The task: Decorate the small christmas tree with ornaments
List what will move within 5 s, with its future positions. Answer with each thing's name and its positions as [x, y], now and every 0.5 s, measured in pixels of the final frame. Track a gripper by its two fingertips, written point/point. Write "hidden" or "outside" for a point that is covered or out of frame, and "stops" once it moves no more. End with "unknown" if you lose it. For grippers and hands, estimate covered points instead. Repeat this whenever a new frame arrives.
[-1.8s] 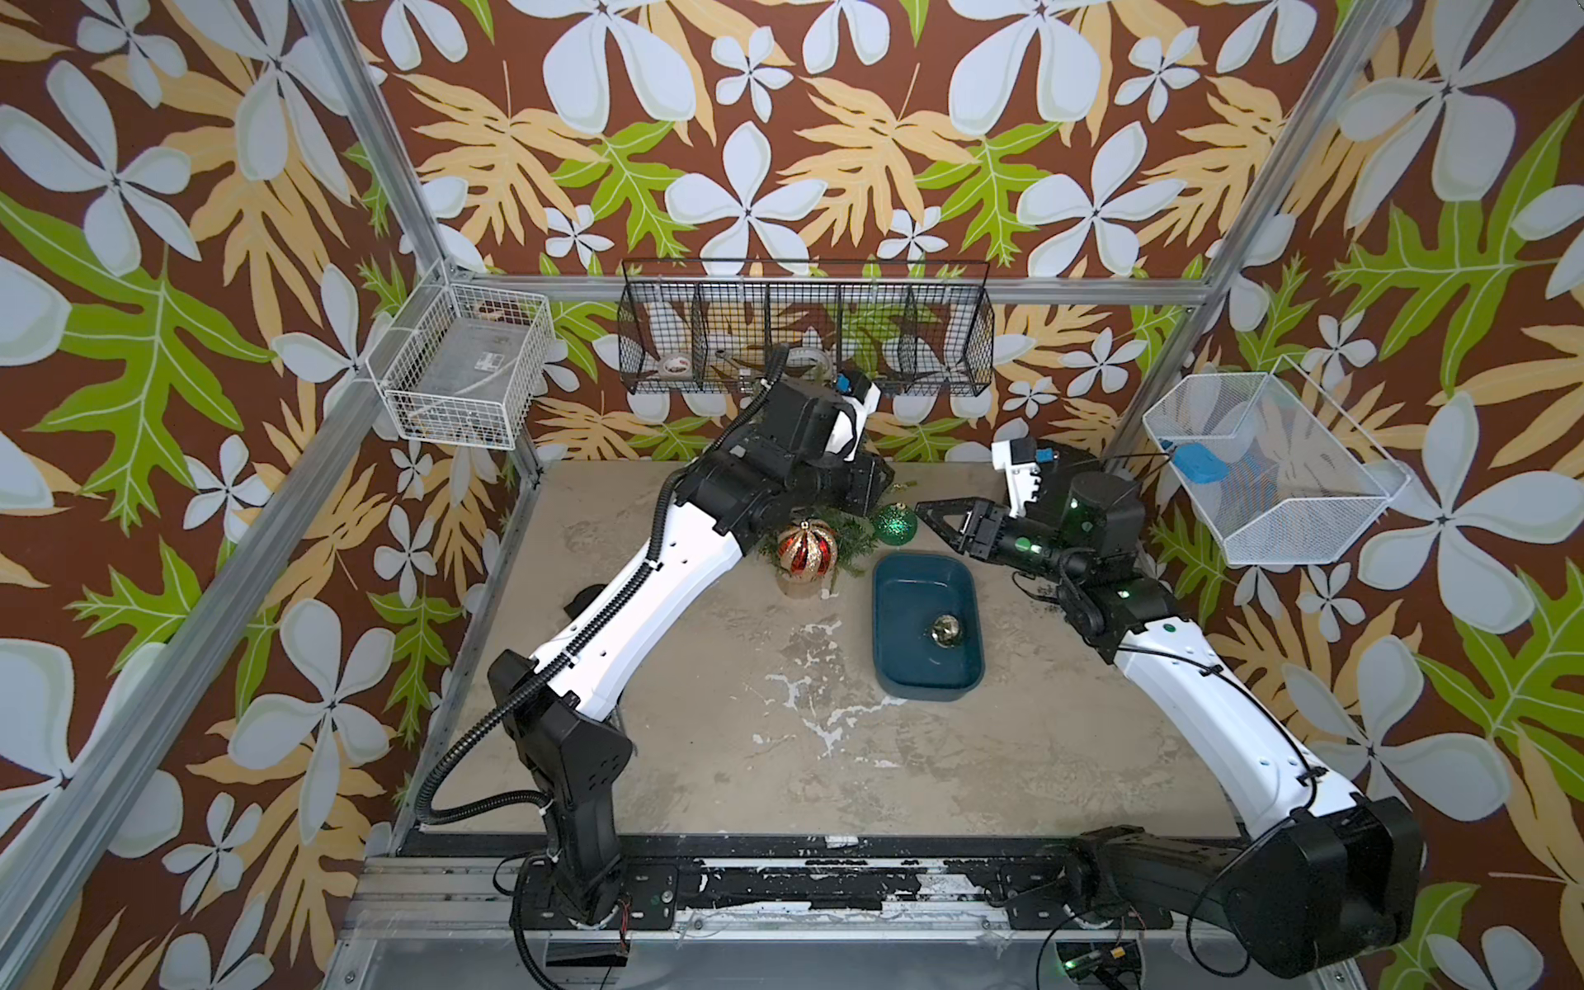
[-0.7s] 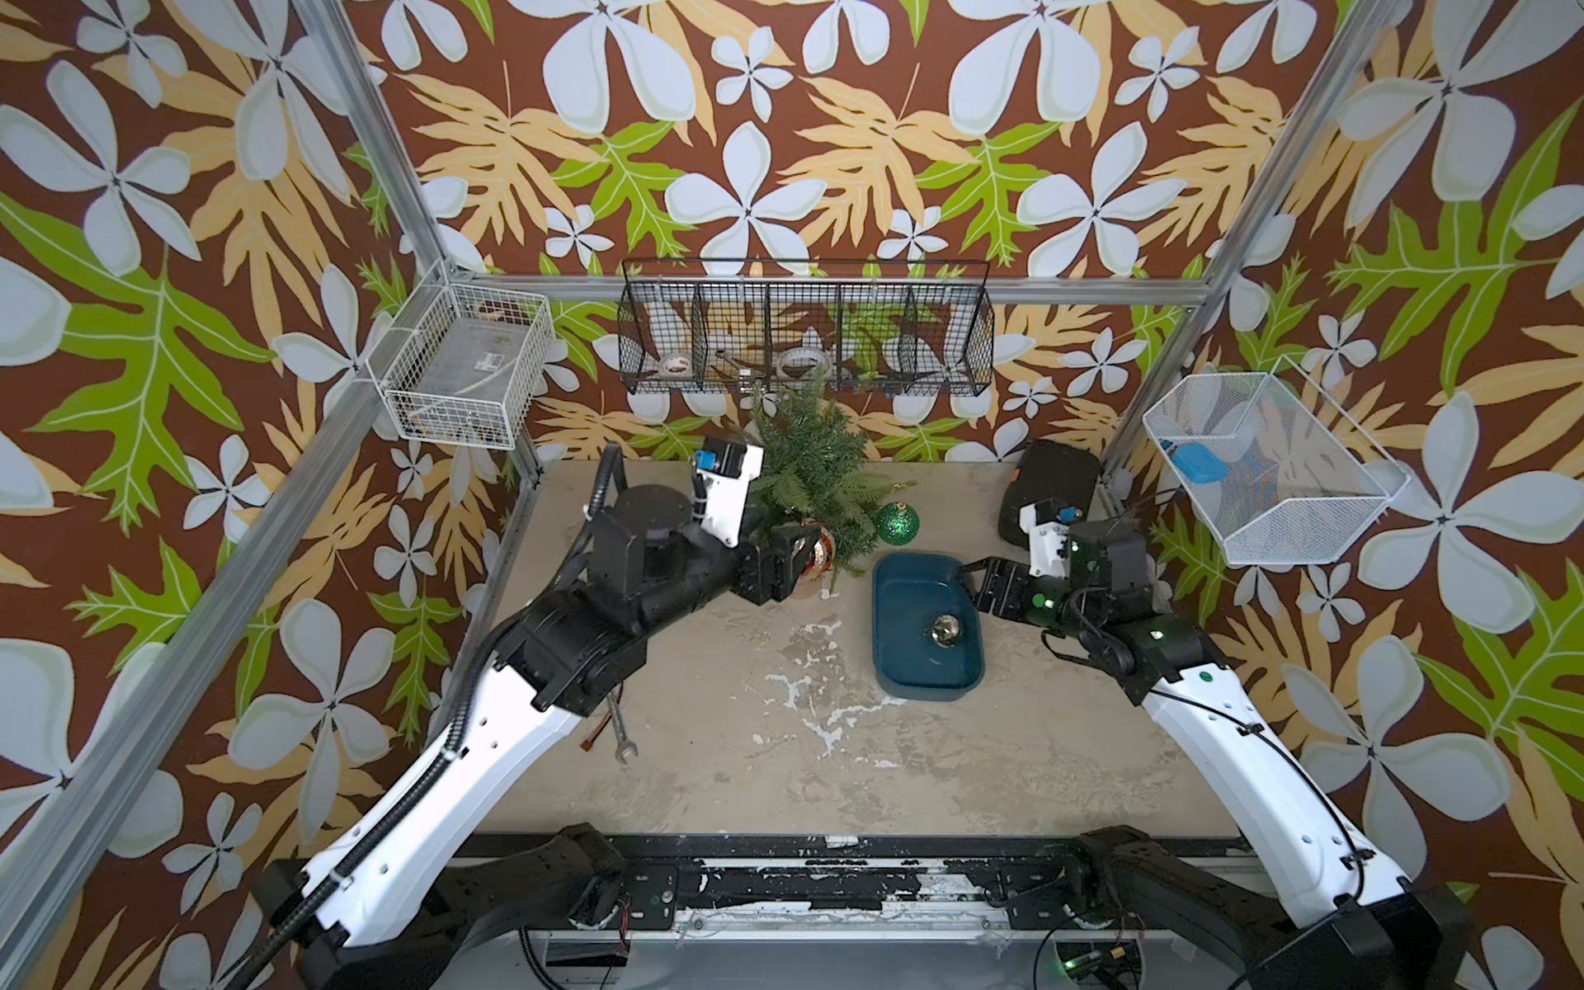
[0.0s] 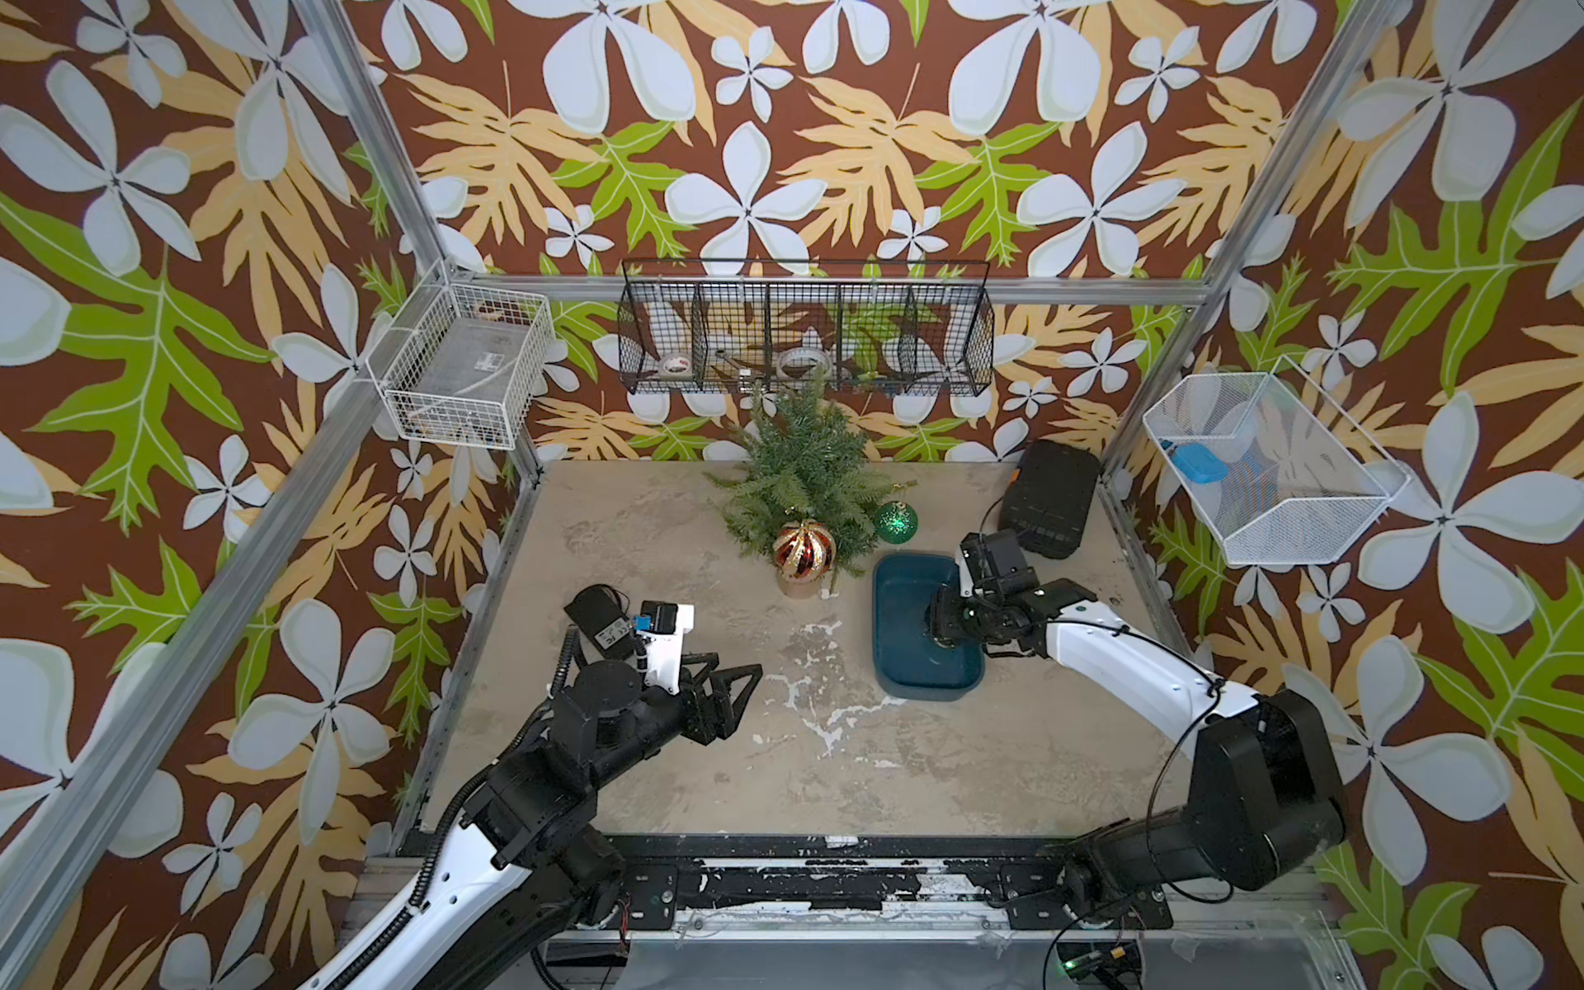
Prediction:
shiny gold ball ornament: [945, 629] hidden hidden hidden hidden [945, 596] [945, 575] [941, 557] [936, 543] stops
robot's left gripper: [720, 659]/[761, 670] [728, 676]/[766, 683] [731, 679]/[768, 684] [735, 681]/[771, 685] [737, 679]/[773, 684] [738, 666]/[773, 671] [742, 612]/[780, 620] [757, 546]/[794, 560] [826, 513]/[846, 525] [865, 524]/[887, 535] [885, 517]/[904, 526]
robot's right gripper: [928, 616]/[965, 621] [925, 622]/[965, 626] [915, 632]/[955, 637] [908, 628]/[946, 632] [910, 631]/[941, 634] [916, 602]/[946, 606] [937, 570]/[963, 573] [919, 562]/[929, 554] [917, 553]/[920, 539] [918, 540]/[920, 527] [919, 540]/[921, 527]

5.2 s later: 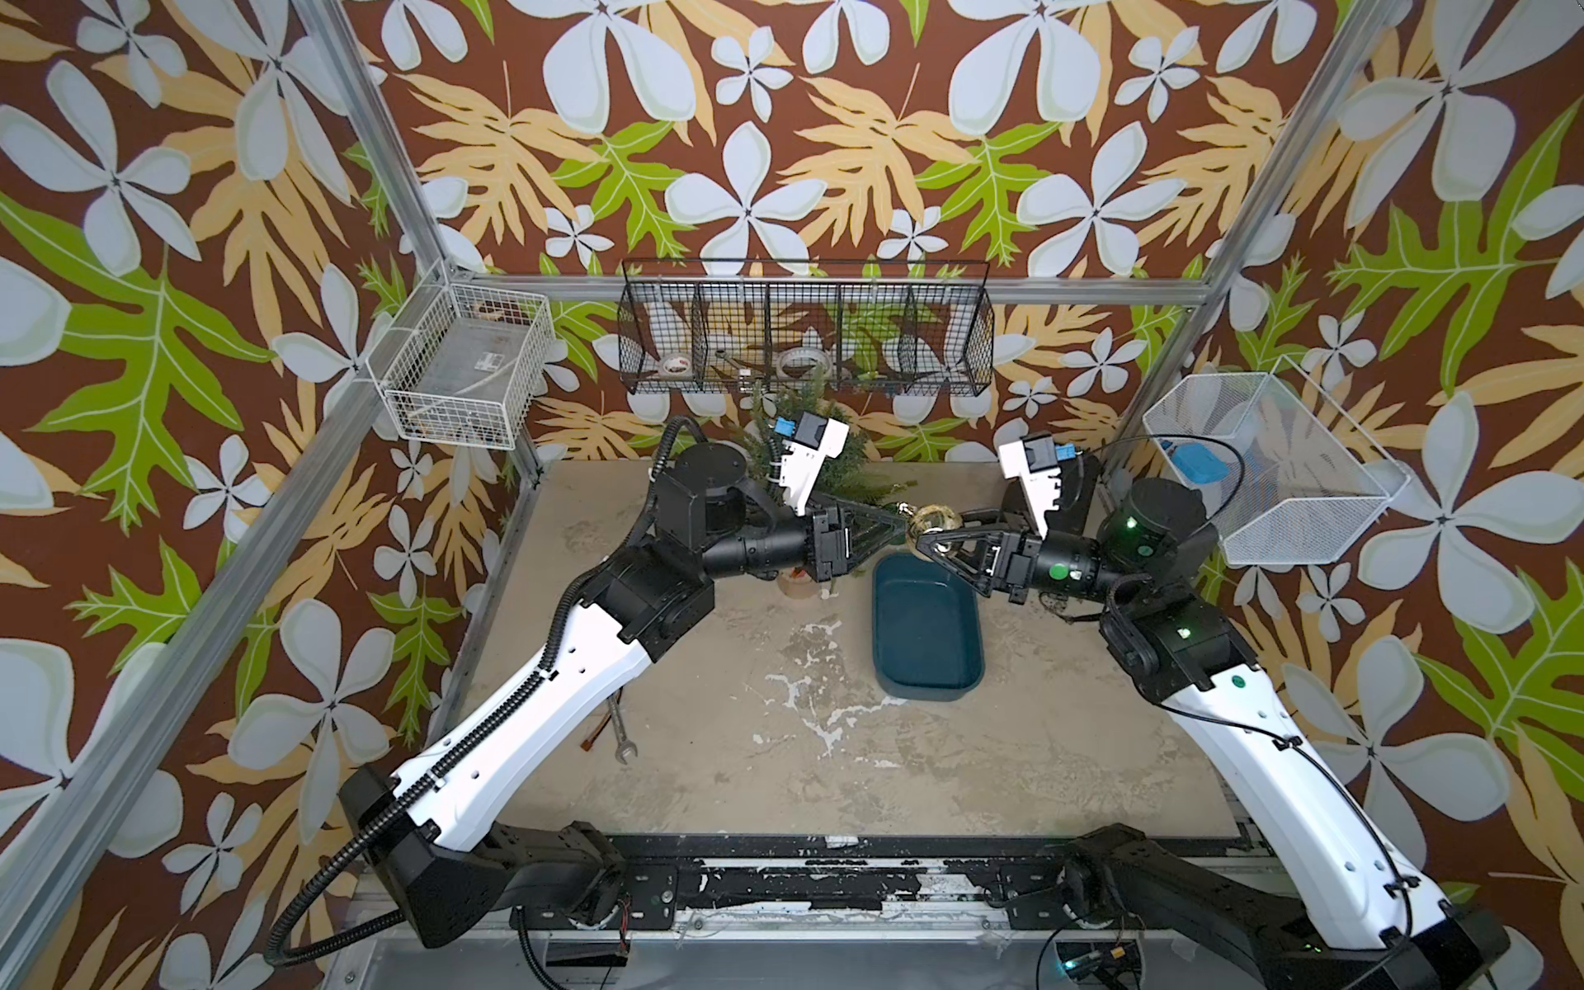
shiny gold ball ornament: [936, 532] [935, 536] [931, 545] [936, 554] [916, 545] [916, 540] [896, 535] stops
robot's left gripper: [892, 518]/[905, 524] [893, 516]/[894, 517] [888, 499]/[890, 500] [896, 483]/[898, 484] [902, 457]/[903, 457] stops
robot's right gripper: [919, 541]/[920, 527] [919, 544]/[920, 531] [915, 552]/[916, 539] [918, 554]/[922, 538] [904, 597]/[924, 550] [910, 576]/[920, 535] [906, 555]/[909, 511] [899, 545]/[901, 505] stops

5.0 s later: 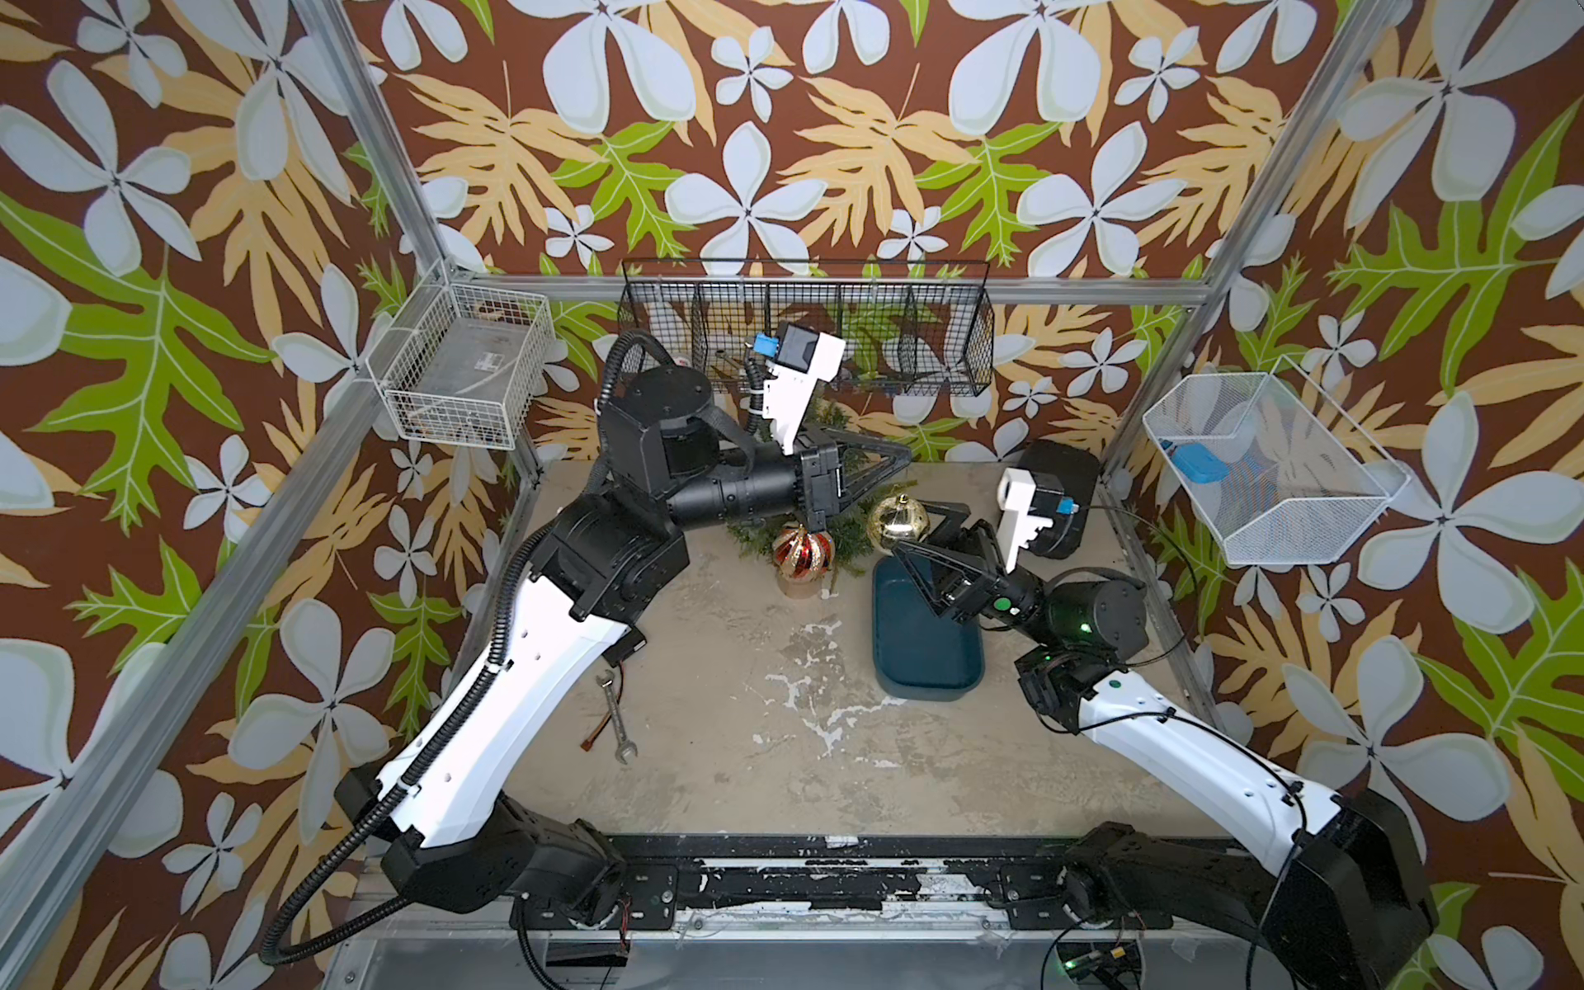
shiny gold ball ornament: [898, 525] [891, 525] [891, 520] [895, 503] [894, 486] [889, 467] [879, 448] [870, 439] [866, 442] stops
robot's left gripper: [908, 454]/[910, 455] [906, 458]/[908, 459] [908, 456]/[910, 457] [907, 453]/[909, 454] [886, 442]/[888, 443] [872, 425]/[874, 426] [863, 405]/[865, 406] [860, 396]/[861, 396] [847, 401]/[849, 401] stops
robot's right gripper: [896, 543]/[893, 503] [897, 542]/[896, 500] [887, 537]/[886, 500] [887, 531]/[887, 503] [877, 505]/[885, 481] [871, 476]/[883, 460] [863, 456]/[875, 446] [857, 446]/[867, 441] [852, 448]/[861, 448] stops

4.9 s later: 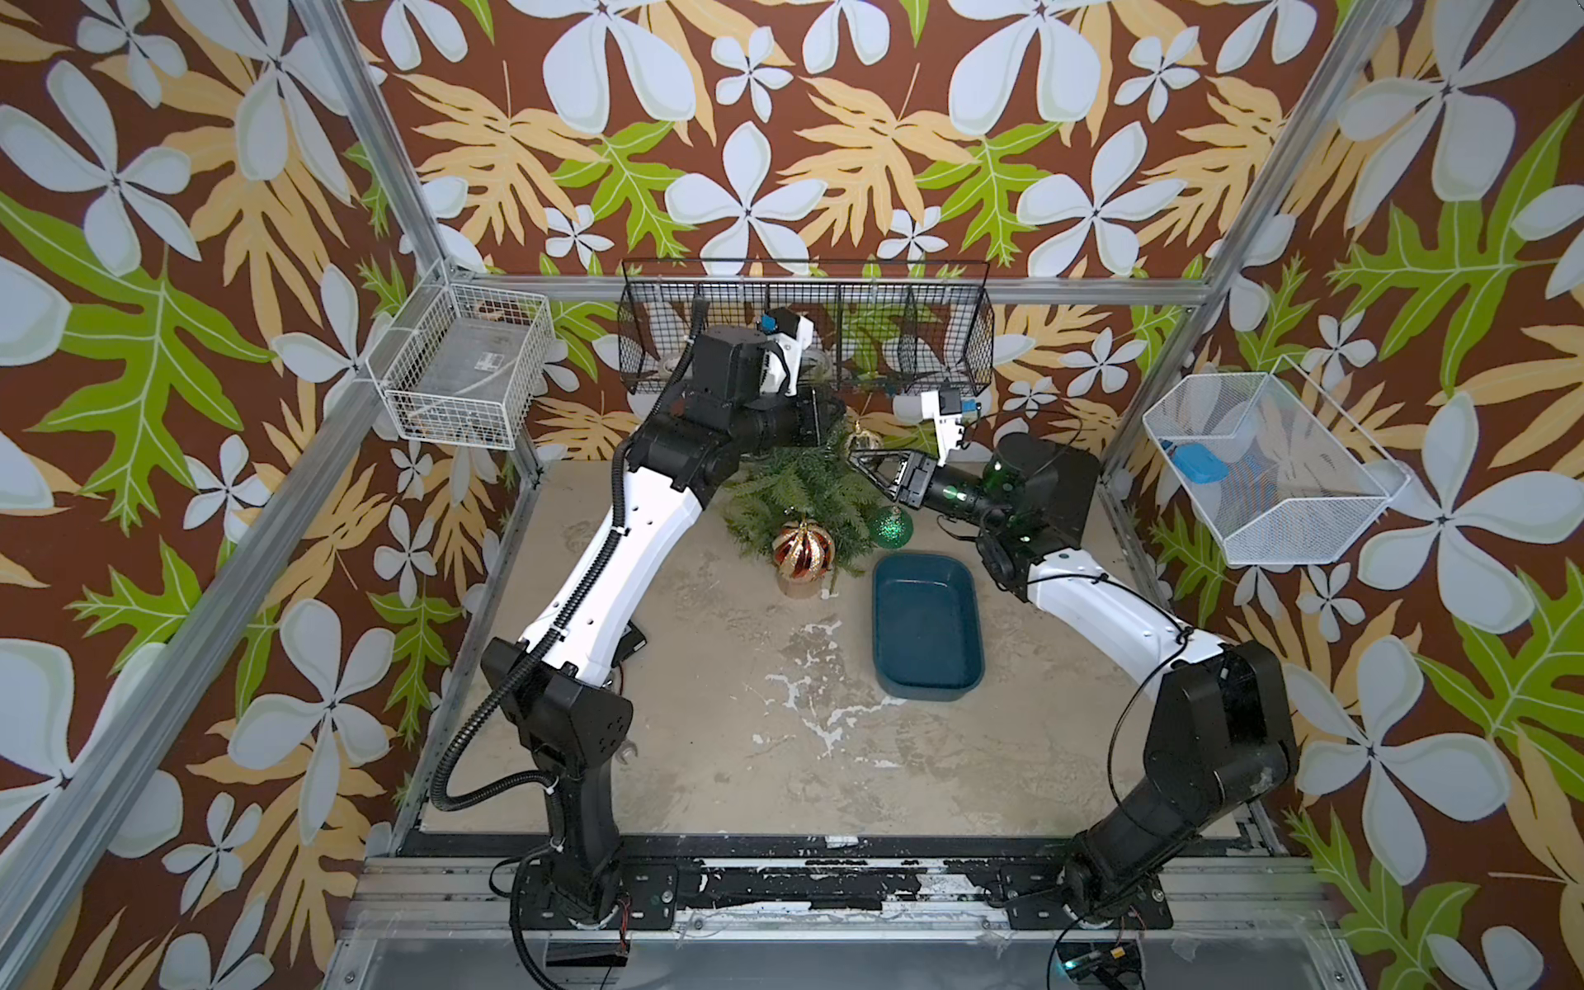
robot's left gripper: [844, 406]/[846, 406] [845, 404]/[847, 404] [845, 407]/[847, 407] [845, 407]/[847, 407] [838, 406]/[840, 406] [837, 417]/[839, 417] [835, 419]/[837, 419] [834, 415]/[836, 415] [832, 420]/[838, 419] [814, 415]/[845, 412] [755, 422]/[811, 419]
robot's right gripper: [851, 456]/[858, 457] [852, 462]/[859, 462] [851, 465]/[856, 465] [848, 458]/[854, 459] [849, 458]/[855, 460] [848, 459]/[853, 462] [850, 459]/[856, 461] [861, 449]/[868, 449] [877, 443]/[887, 444] [888, 439]/[899, 436] [905, 454]/[930, 448]

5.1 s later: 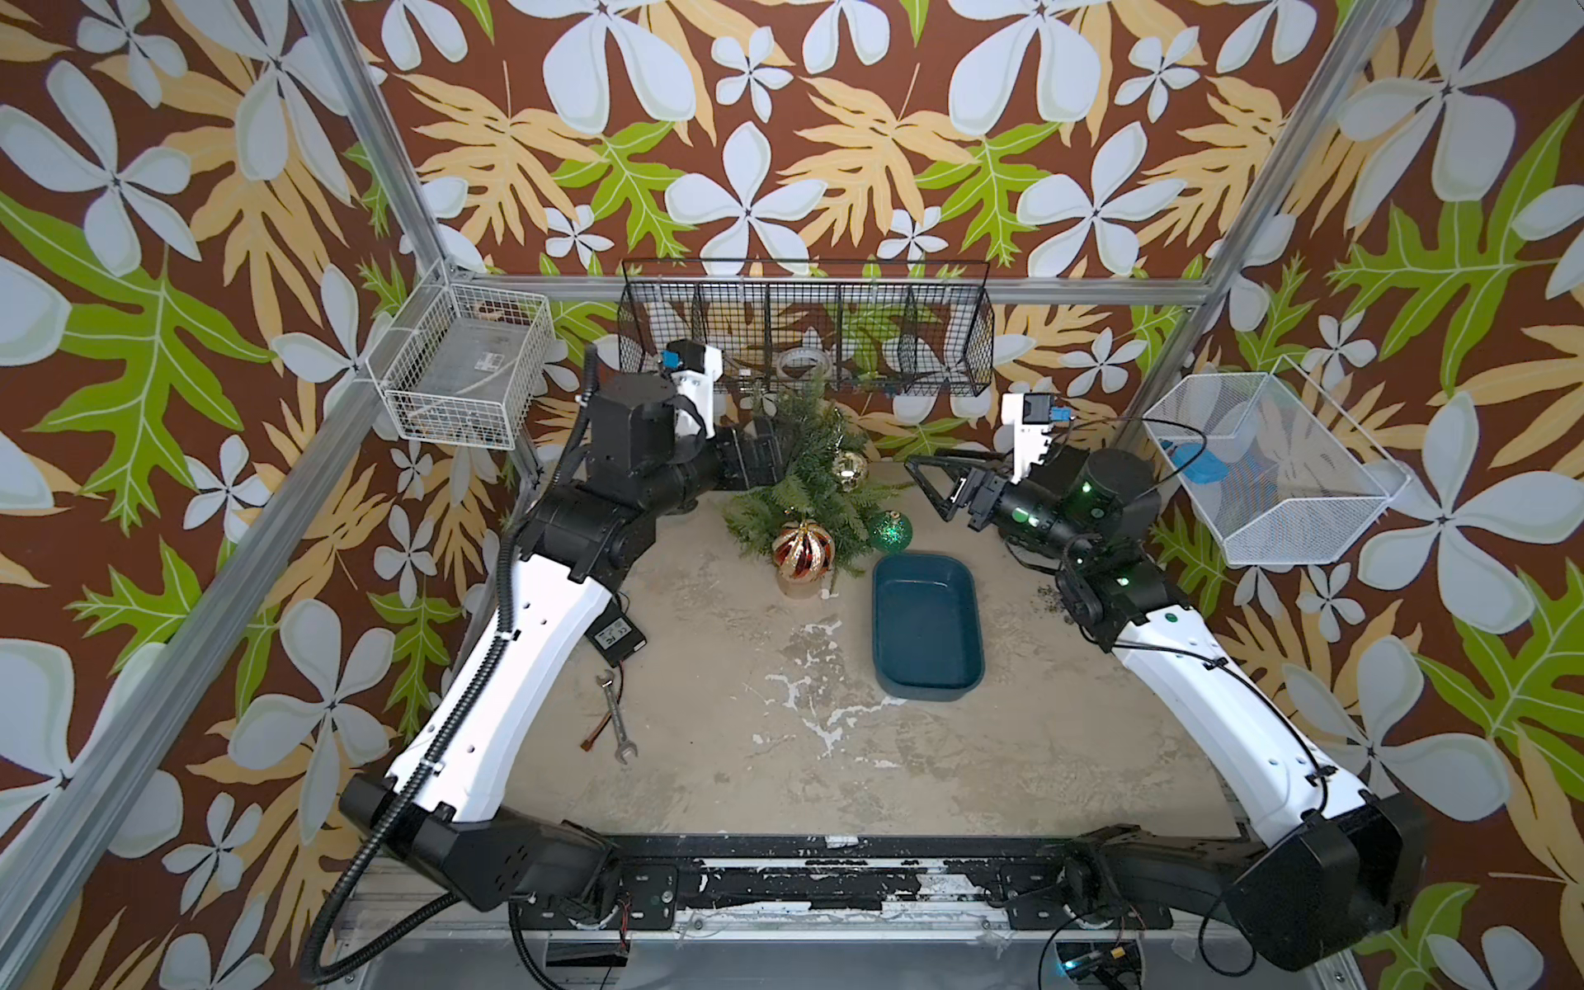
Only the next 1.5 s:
robot's left gripper: [737, 433]/[799, 428] [645, 540]/[708, 525] [575, 617]/[635, 596] [585, 630]/[648, 617]
robot's right gripper: [908, 459]/[935, 453] [965, 497]/[1019, 500] [1048, 590]/[1116, 611] [1039, 611]/[1105, 627]

